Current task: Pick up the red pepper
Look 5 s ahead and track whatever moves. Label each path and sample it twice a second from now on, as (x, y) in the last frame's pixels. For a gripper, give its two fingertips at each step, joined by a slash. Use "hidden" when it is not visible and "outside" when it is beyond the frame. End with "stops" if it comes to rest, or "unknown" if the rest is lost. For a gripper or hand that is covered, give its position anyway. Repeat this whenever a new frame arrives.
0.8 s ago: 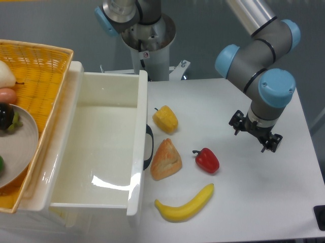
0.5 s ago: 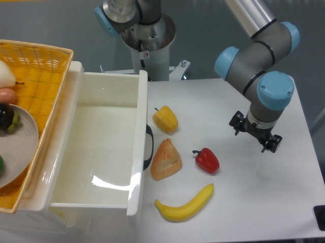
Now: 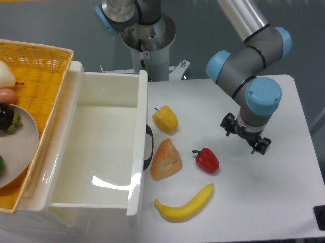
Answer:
red pepper: (207, 160) (207, 160) (207, 160) (207, 160) (207, 160) (207, 160) (207, 160) (207, 160) (208, 160) (214, 159) (228, 154)
gripper: (252, 152)/(229, 135) (247, 149)/(221, 139) (241, 149)/(214, 151) (229, 151)/(205, 161) (222, 153)/(201, 166) (219, 153)/(199, 166) (219, 154)/(200, 168) (215, 157)/(201, 167) (210, 160)/(205, 164) (214, 160)/(210, 164) (232, 155)/(227, 157)

